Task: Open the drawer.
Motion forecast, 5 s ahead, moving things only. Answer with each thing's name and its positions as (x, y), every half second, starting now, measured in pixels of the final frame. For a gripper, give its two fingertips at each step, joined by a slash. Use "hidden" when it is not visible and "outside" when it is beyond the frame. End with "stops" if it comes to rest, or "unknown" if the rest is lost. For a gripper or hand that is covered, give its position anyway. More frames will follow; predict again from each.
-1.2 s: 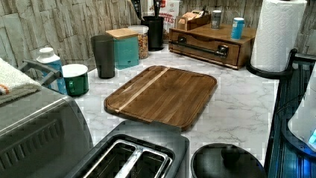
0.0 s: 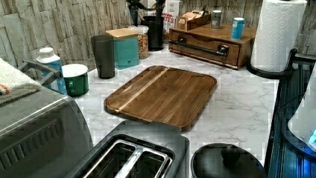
wooden drawer with black handle: (204, 47) (204, 47) (204, 47) (204, 47) (204, 47) (204, 47) (204, 47) (204, 47) (204, 47) (201, 49) (198, 50)
black robot gripper: (136, 26)/(158, 22) (155, 33)/(173, 29) (167, 35)/(183, 31) (170, 36)/(184, 31) (176, 39)/(189, 33) (181, 43)/(194, 37) (183, 50)/(196, 43) (184, 56)/(198, 49) (186, 63)/(199, 56) (180, 65)/(194, 58) (174, 67)/(189, 60)

